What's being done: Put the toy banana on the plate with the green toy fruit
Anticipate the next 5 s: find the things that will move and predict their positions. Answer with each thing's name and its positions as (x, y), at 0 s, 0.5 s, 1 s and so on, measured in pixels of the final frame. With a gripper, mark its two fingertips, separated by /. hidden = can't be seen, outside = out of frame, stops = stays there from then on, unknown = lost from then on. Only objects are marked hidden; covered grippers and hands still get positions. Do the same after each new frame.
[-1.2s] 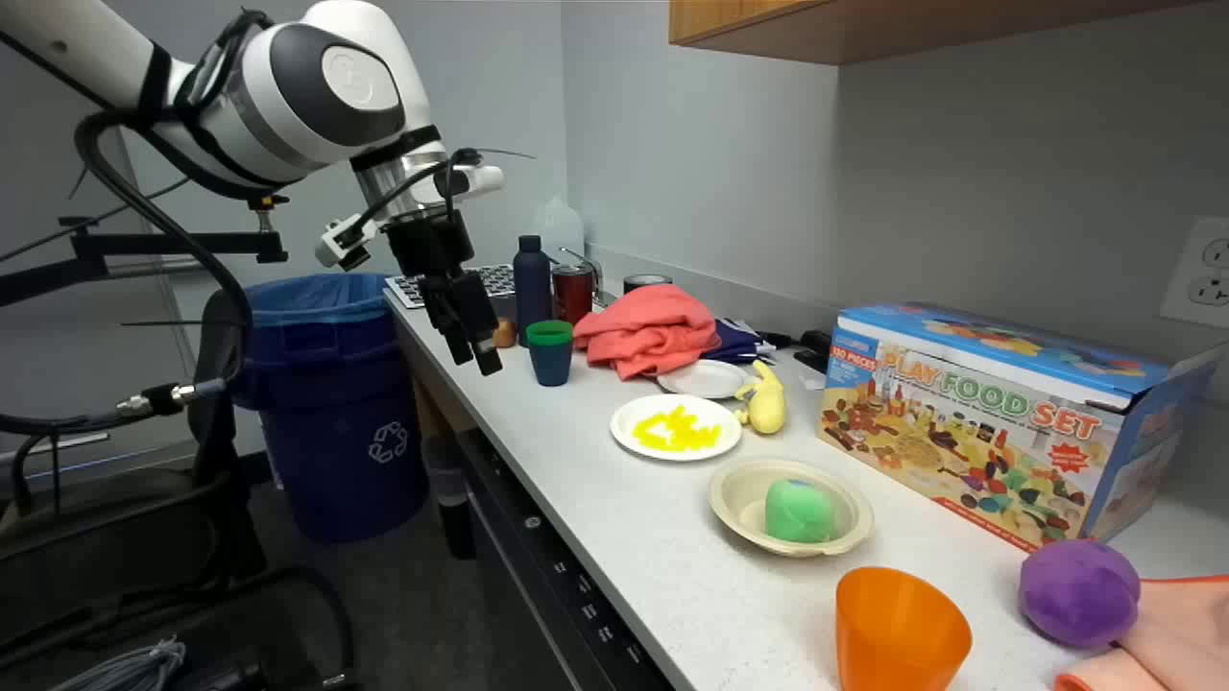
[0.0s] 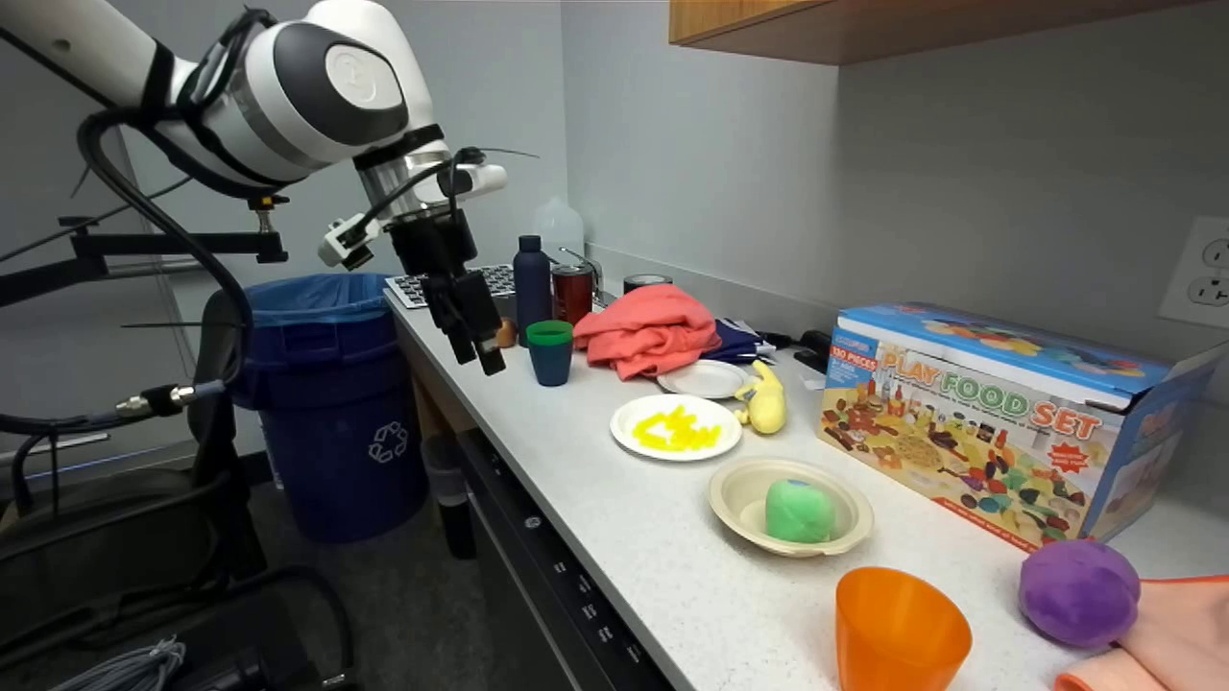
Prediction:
gripper: (497, 368)/(471, 359) (547, 351)/(520, 344) (632, 319)/(605, 313) (689, 321)/(665, 311) (691, 324)/(666, 313) (740, 352)/(713, 339) (752, 362)/(722, 345) (773, 363)/(738, 351) (771, 387)/(733, 377) (802, 399)/(761, 392) (793, 412)/(776, 408)

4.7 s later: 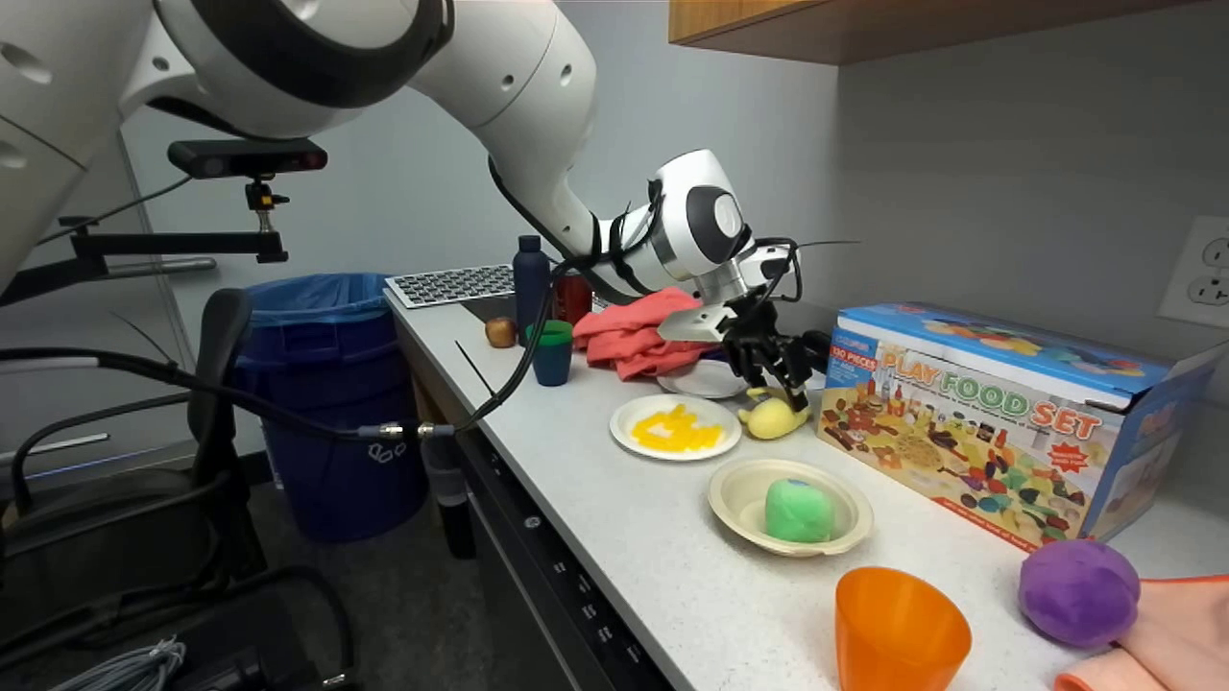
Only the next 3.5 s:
yellow plush banana: (772, 411) (764, 384) (756, 357) (750, 352) (747, 387) (764, 419) (783, 429) (780, 442)
gripper: (801, 407)/(767, 401) (793, 407)/(783, 405) (789, 350)/(785, 350) (736, 339)/(732, 339) (717, 373)/(715, 372) (765, 417)/(765, 414) (784, 422)/(783, 419) (781, 437)/(778, 428)

